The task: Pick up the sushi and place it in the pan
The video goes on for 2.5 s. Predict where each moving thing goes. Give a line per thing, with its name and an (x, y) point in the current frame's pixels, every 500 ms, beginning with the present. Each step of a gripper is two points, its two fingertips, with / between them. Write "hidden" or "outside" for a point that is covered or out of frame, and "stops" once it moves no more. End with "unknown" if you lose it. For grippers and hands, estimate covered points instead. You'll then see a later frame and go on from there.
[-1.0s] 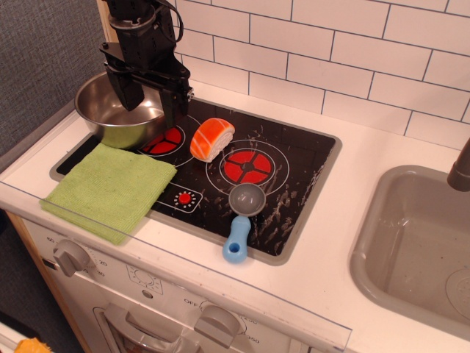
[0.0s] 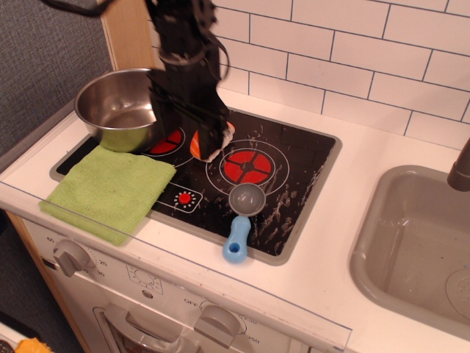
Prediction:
orange and white salmon sushi: (212, 139) (216, 139) (217, 141) (186, 87) (164, 96) (141, 106)
silver metal pan: (126, 110) (133, 106) (117, 115) stops
black robot gripper: (168, 137)/(206, 156) (193, 145)/(231, 164) (205, 149)/(232, 162) (173, 90)/(199, 102) (130, 94)/(161, 107) (88, 98)/(123, 112)

